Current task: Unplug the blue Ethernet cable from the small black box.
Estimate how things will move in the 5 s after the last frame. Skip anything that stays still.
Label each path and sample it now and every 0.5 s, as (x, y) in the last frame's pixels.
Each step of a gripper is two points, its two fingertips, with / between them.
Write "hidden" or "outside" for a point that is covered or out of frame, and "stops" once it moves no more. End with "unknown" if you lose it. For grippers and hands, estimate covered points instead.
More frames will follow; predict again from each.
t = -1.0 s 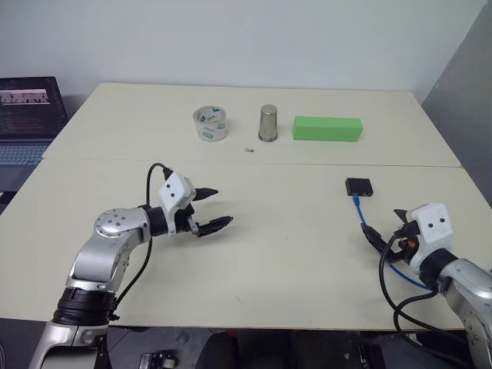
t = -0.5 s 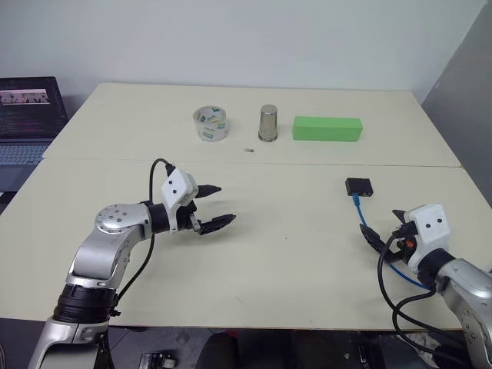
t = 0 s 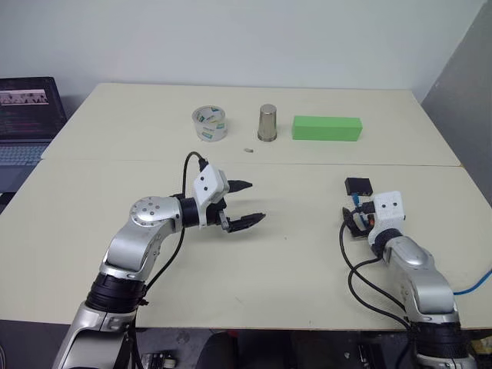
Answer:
small black box: (359, 187) (359, 187) (301, 191) (268, 208) (263, 210) (263, 213) (264, 217) (264, 219) stops
blue Ethernet cable: (411, 277) (411, 275) (404, 264) (392, 251) (387, 249) (385, 251) (383, 254) (382, 256) (382, 258) stops
left gripper: (253, 184)/(266, 214) (252, 188)/(264, 218) (252, 203)/(264, 225) (264, 204)/(270, 224) (266, 203)/(267, 210) (267, 205)/(267, 210) (268, 211)/(270, 216) (269, 214)/(271, 219) stops
right gripper: (343, 208)/(367, 201) (353, 199)/(360, 198) (311, 205)/(314, 201) (288, 216)/(288, 208) (284, 217)/(282, 210) (282, 221)/(283, 212) (282, 226)/(285, 214) (280, 233)/(284, 220) (281, 231)/(284, 223) (281, 232)/(284, 224) (280, 236)/(283, 224)

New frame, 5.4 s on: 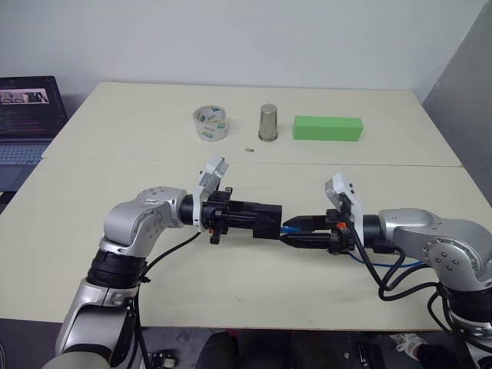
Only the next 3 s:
small black box: (268, 221) (268, 223) (266, 230) (255, 231) (242, 211) (207, 174) (196, 173)
blue Ethernet cable: (382, 261) (382, 262) (384, 267) (387, 264) (393, 247) stops
left gripper: (272, 216)/(274, 221) (272, 217)/(274, 223) (270, 226)/(272, 232) (259, 227)/(260, 234) (247, 207)/(250, 214) (209, 168)/(216, 176) (194, 171)/(208, 182)
right gripper: (279, 238)/(283, 224) (280, 236)/(285, 228) (286, 243)/(290, 234) (290, 228)/(294, 221) (310, 186)/(317, 177) (287, 200)/(302, 179) (279, 211)/(294, 188)

